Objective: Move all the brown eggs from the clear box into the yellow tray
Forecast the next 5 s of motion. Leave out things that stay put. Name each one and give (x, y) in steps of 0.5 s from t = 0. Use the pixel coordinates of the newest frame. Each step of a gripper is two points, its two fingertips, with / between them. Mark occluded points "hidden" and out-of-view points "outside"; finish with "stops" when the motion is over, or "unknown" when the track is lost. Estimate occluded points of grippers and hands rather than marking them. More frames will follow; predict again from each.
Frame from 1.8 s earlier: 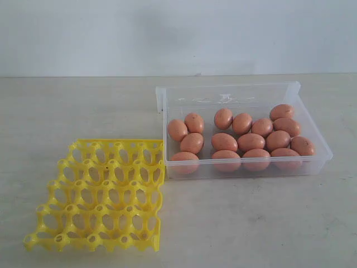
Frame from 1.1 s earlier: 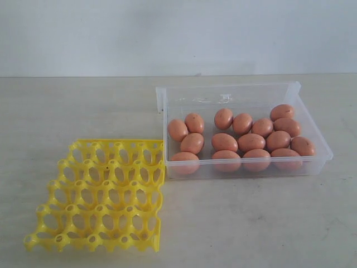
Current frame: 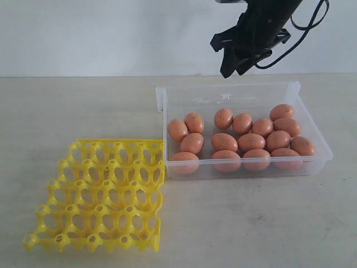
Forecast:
brown egg: (224, 118) (224, 118) (216, 117) (210, 117) (210, 117) (210, 117) (209, 119) hidden hidden hidden hidden
brown egg: (177, 130) (177, 130) (177, 130) (177, 130) (177, 130) (177, 130) (177, 137) (177, 140) stops
brown egg: (192, 143) (192, 143) (192, 143) (192, 143) (192, 143) (192, 144) (197, 147) stops
robot's right gripper: (222, 74)/(236, 72) (206, 108)/(229, 109) (204, 115)/(226, 116) (201, 109)/(222, 109) (199, 111)/(219, 108) (200, 112)/(218, 108) (199, 121)/(212, 119) outside outside outside outside

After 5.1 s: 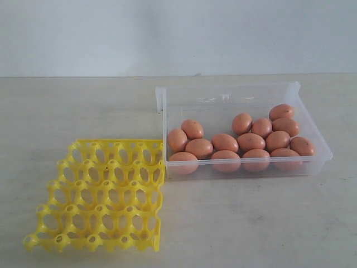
brown egg: hidden (1, 124) (52, 121) (73, 140) (74, 149) (76, 154) (77, 156) stops
robot's right gripper: outside outside (40, 131)/(63, 119) (59, 141)/(81, 131) (64, 158)/(84, 146) (61, 161)/(86, 145) (64, 100)/(76, 93) (241, 112)/(269, 85) (208, 139)/(231, 116) (204, 134)/(225, 110) (211, 140)/(233, 119)

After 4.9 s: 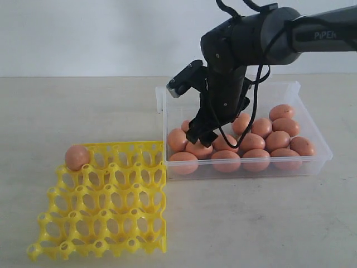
brown egg: (225, 143) (222, 144) (220, 145) (227, 84) hidden hidden hidden hidden (150, 128) (114, 143) (97, 151)
robot's right gripper: (206, 142)/(227, 120) (210, 140)/(228, 130) (210, 152)/(225, 143) (214, 102)/(232, 96) outside outside outside (254, 83)/(280, 76) (137, 144)/(159, 131) (88, 135)/(108, 116) (72, 144)/(91, 128)

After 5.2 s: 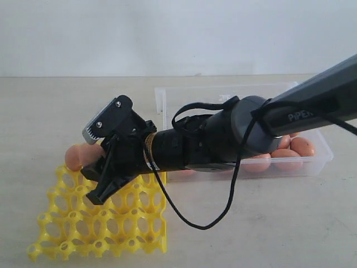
brown egg: (91, 155) (89, 153) (93, 153) (96, 154) (99, 155) (101, 156) stops
robot's right gripper: (84, 170)/(100, 152) (84, 168)/(98, 149) (89, 168)/(103, 150) (90, 169)/(104, 151) (90, 169)/(108, 145) (150, 108)/(164, 94) (267, 117)/(284, 111) (227, 109)/(246, 97) (250, 132)/(256, 110) (247, 144)/(248, 121) (242, 147)/(245, 124)

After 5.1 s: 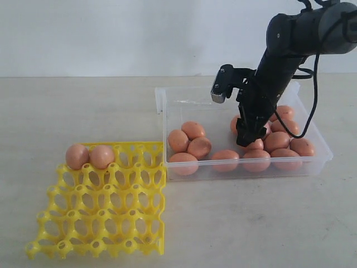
brown egg: (250, 145) (250, 144) (249, 144) (240, 141) (244, 142) (228, 137) (225, 135) (227, 141) (228, 144) (226, 144) (220, 142)
brown egg: (256, 160) (256, 160) (256, 160) (263, 150) (262, 151) (247, 149) (244, 151) (250, 152) (253, 152) (247, 142) (229, 121)
brown egg: (240, 125) (241, 125) (242, 125) (237, 122) (227, 123) (212, 121) (214, 123) (220, 127) (222, 130) (227, 127) (234, 117)
brown egg: (261, 129) (262, 128) (262, 128) hidden (250, 124) (252, 124) (248, 123) hidden hidden (249, 128) (249, 128)
robot's right gripper: (241, 147)/(246, 125) (240, 141)/(248, 120) (242, 149)/(251, 129) (249, 152)/(255, 138) (249, 156)/(255, 135) (224, 143)/(236, 125) (217, 144)/(236, 133) (236, 157)/(253, 142) (243, 159)/(252, 145) (244, 158)/(253, 144) (225, 118)/(240, 107)

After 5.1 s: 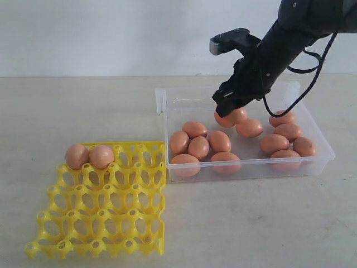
brown egg: (219, 142) (218, 147) (217, 153) (216, 160) (222, 160) (200, 116) hidden (136, 92) (123, 131) (122, 147) (119, 144)
brown egg: (226, 117) (224, 132) (229, 139) (234, 145) (235, 146) (230, 134) hidden hidden hidden hidden hidden
brown egg: (194, 130) (195, 131) (196, 132) (197, 133) (200, 136) (182, 115) hidden hidden (185, 125) stops
brown egg: (178, 142) (179, 143) (179, 144) (180, 146) (181, 151) (181, 143) hidden (181, 154) hidden hidden hidden
brown egg: (199, 148) (199, 149) (199, 149) (200, 150) (202, 155) (189, 128) hidden (190, 142) hidden hidden hidden
brown egg: (236, 116) hidden hidden hidden hidden (228, 116) hidden hidden (229, 121) hidden hidden
brown egg: (249, 128) (250, 133) (251, 136) (253, 139) (256, 141) (250, 140) (250, 141) hidden hidden hidden hidden
brown egg: (225, 163) (231, 163) (238, 164) (245, 164) (253, 168) (244, 166) (247, 167) stops
clear plastic box: (242, 132) (242, 133) (243, 134) (243, 135) (245, 138) (241, 137) stops
robot's right gripper: (220, 113)/(236, 105) (181, 74)/(181, 74) (205, 158)/(205, 138) (218, 174)/(218, 154) (223, 177)/(223, 160) (168, 100)/(183, 90) (134, 83)/(154, 67) (111, 61)/(136, 59) (106, 149)/(123, 139) (103, 151)/(119, 141) (110, 150)/(126, 140)

